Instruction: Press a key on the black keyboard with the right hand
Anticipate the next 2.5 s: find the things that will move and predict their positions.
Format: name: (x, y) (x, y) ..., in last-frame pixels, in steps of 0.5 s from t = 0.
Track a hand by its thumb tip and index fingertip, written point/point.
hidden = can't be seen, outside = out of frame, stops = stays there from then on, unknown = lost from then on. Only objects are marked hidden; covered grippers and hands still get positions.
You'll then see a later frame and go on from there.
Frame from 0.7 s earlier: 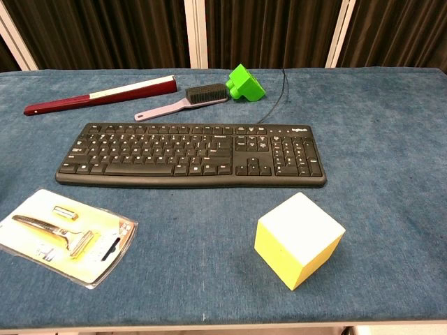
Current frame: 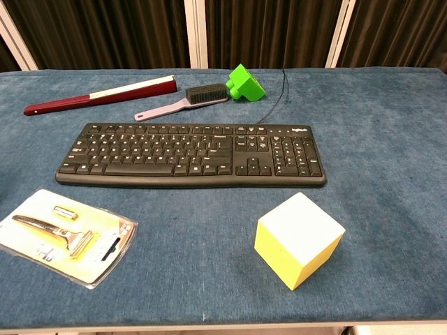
right five-fingered robot hand: outside (354, 138)/(312, 94) (304, 151)/(264, 130) (282, 149)/(247, 131) (303, 129)/(270, 101) (394, 89)/(371, 35)

